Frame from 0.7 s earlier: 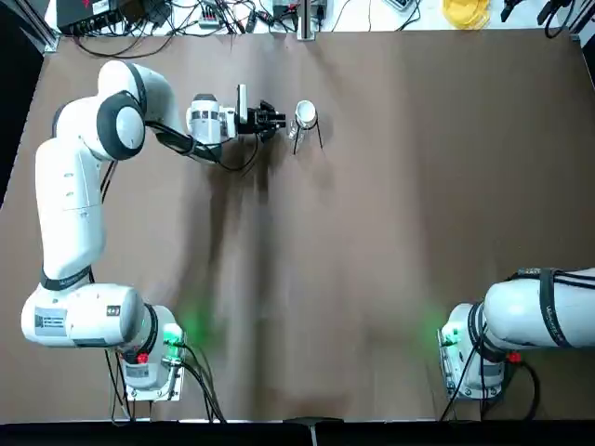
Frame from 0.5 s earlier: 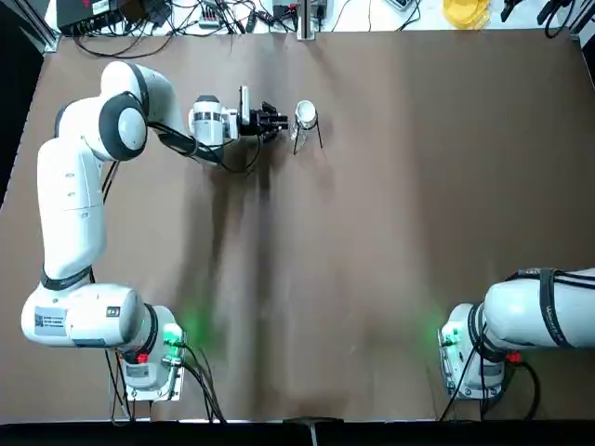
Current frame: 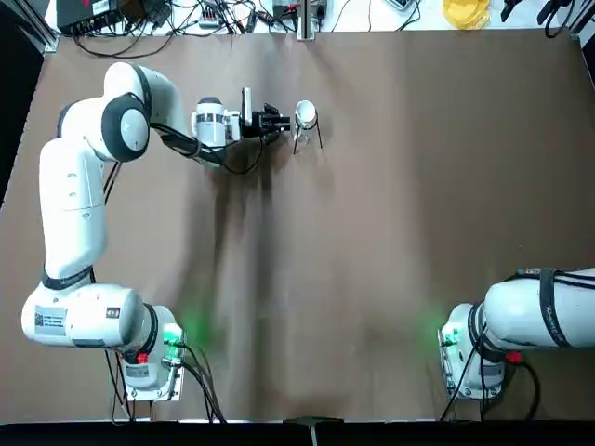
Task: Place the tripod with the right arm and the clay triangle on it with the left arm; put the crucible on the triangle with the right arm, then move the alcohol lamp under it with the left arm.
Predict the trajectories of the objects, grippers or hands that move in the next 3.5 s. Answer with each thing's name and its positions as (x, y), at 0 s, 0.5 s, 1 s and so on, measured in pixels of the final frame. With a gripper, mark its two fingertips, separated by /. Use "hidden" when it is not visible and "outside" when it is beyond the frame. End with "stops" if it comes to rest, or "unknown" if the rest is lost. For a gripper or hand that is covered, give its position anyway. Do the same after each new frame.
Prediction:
left gripper: (290, 121)/(290, 128) (294, 122)/(294, 130) (290, 117)/(291, 129) (270, 95)/(272, 115) (244, 71)/(246, 94) (219, 54)/(222, 74) (195, 38)/(200, 52) (153, 42)/(174, 51)

